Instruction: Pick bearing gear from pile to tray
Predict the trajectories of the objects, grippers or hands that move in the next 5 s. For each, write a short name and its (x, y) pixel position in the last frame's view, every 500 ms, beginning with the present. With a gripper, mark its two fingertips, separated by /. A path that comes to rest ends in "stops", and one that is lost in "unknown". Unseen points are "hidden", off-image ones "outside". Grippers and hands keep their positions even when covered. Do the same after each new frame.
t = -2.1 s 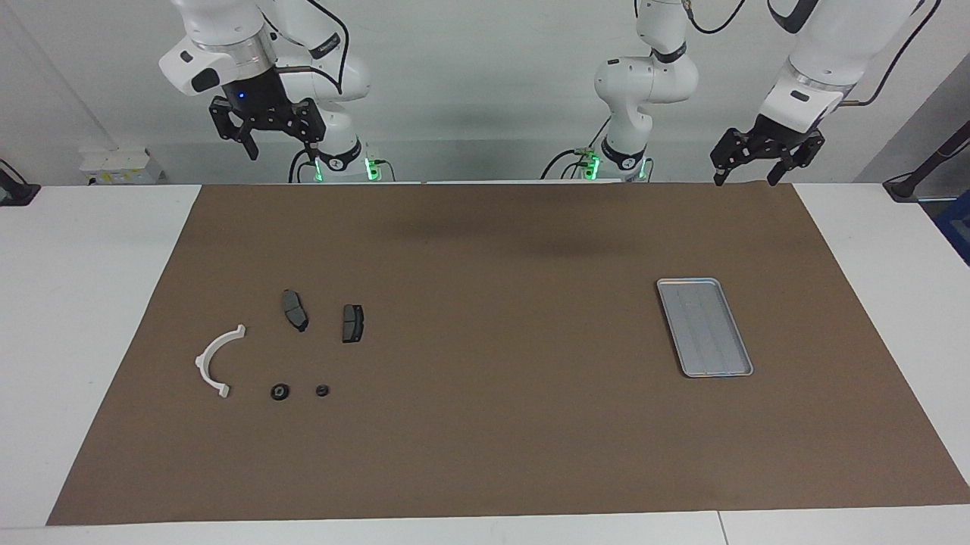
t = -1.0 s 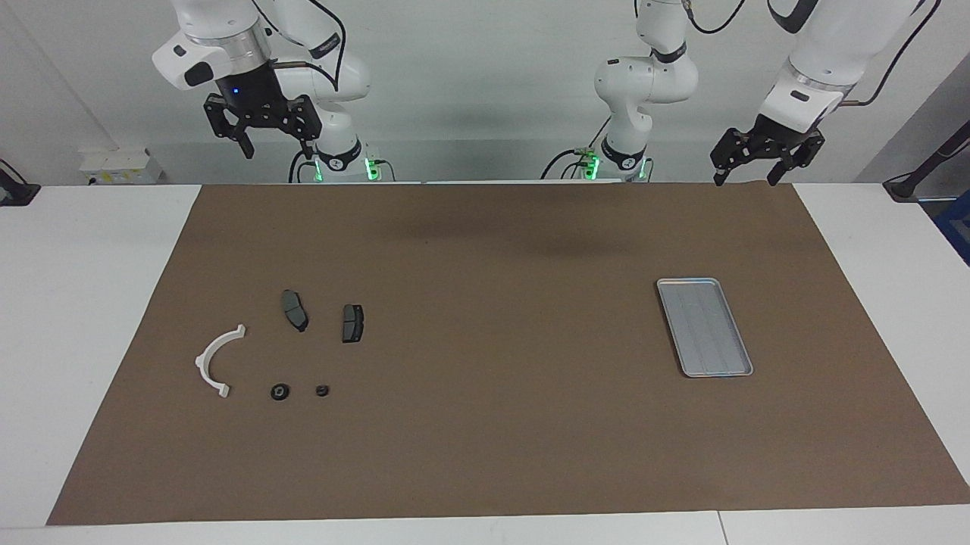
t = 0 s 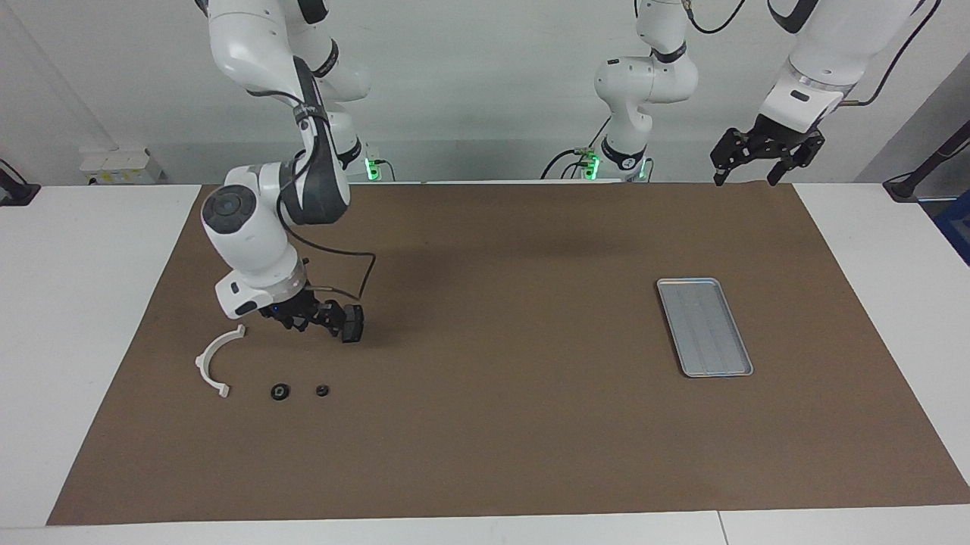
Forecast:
small black bearing gear: (323, 391) (323, 391) (323, 391) (323, 391) (320, 385) (352, 333) (467, 291) (514, 298) (527, 322) stops
robot's left gripper: (722, 181)/(771, 180) (721, 181)/(770, 180) (720, 181)/(769, 180) (717, 187)/(765, 184) (713, 194)/(761, 190) (712, 195)/(759, 191) (722, 200)/(768, 195) (731, 216)/(776, 211) (729, 217)/(774, 212) (680, 229)/(724, 223) (550, 310)/(590, 299)
robot's right gripper: (292, 325)/(334, 332) (295, 367)/(336, 379) (302, 383)/(335, 394) (314, 392)/(328, 397) (315, 388)/(325, 392) (334, 334)/(346, 337) (480, 280)/(489, 286) (520, 308)/(527, 315) (521, 321)/(528, 328) (471, 315)/(498, 343) (326, 330)/(369, 348)

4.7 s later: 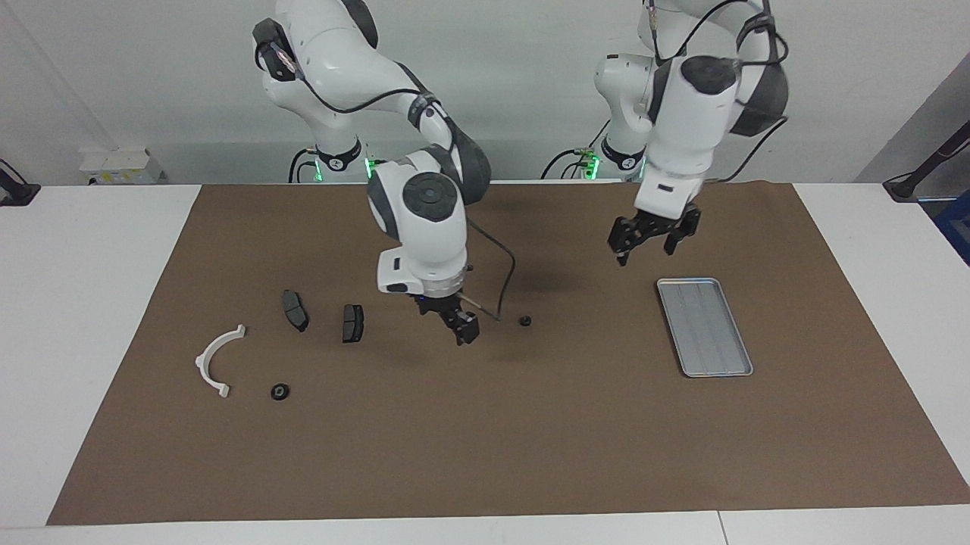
small black bearing gear: (524, 321) (524, 321) (524, 321) (524, 321) (534, 324) (655, 309) (728, 297) (717, 297) (702, 297) (694, 299) (693, 300)
large black bearing gear: (280, 392) (280, 392) (280, 392) (280, 392) (279, 391) (286, 381) (366, 337) (465, 302) (511, 312) (517, 326) (517, 327)
robot's left gripper: (624, 263)/(667, 253) (524, 330)/(563, 319) (503, 326)/(541, 315) (509, 326)/(545, 315) (521, 327)/(536, 322) (635, 324)/(646, 322) (776, 293)/(787, 293) (710, 299)/(720, 300) (702, 301)/(711, 301) (691, 304)/(700, 304) (691, 300)/(720, 299)
robot's right gripper: (423, 313)/(457, 341) (276, 343)/(319, 359) (251, 375)/(289, 392) (261, 380)/(297, 396) (271, 386)/(290, 394) (274, 384)/(289, 390) (330, 330)/(346, 336) (467, 289)/(481, 298) (510, 312)/(522, 320) (512, 323)/(524, 332) (467, 320)/(497, 347)

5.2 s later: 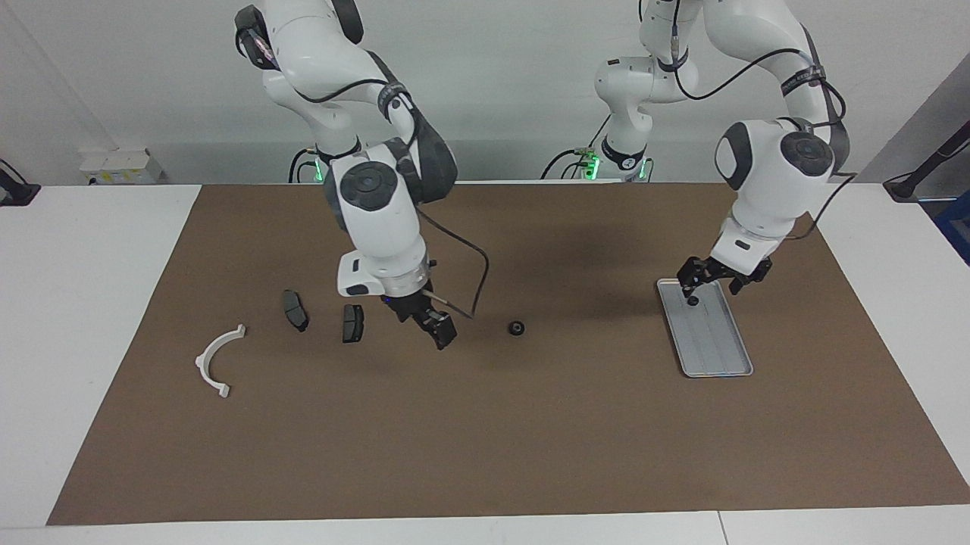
large black bearing gear: (517, 327) (517, 327) (517, 327) (517, 327) (517, 327) (520, 327) (579, 317) (697, 304) (709, 317) (703, 323) (705, 329)
robot's left gripper: (690, 294)/(733, 291) (549, 289)/(593, 286) (515, 329)/(556, 325) (508, 331)/(548, 328) (498, 326)/(537, 323) (510, 329)/(527, 327) (556, 324)/(571, 322) (717, 296)/(734, 296) (696, 318)/(711, 318) (699, 323)/(714, 323) (699, 328)/(714, 328)
robot's right gripper: (407, 320)/(442, 345) (331, 330)/(373, 347) (284, 338)/(329, 348) (249, 289)/(301, 290) (246, 198)/(301, 198) (246, 188)/(301, 186) (243, 190)/(298, 188) (226, 219)/(281, 219) (228, 216)/(283, 216) stops

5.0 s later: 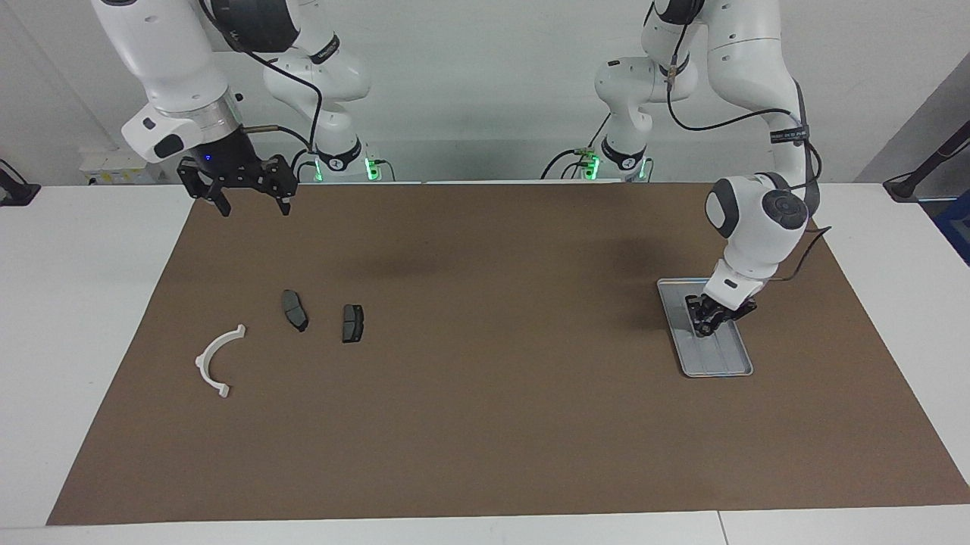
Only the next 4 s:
robot's left gripper: (699, 328)/(714, 327) (699, 329)/(714, 329) (698, 331)/(712, 331) (695, 328)/(728, 327) (785, 276)/(833, 267) (772, 206)/(820, 197) (738, 210)/(786, 203) (733, 208)/(782, 203) (730, 204)/(780, 200)

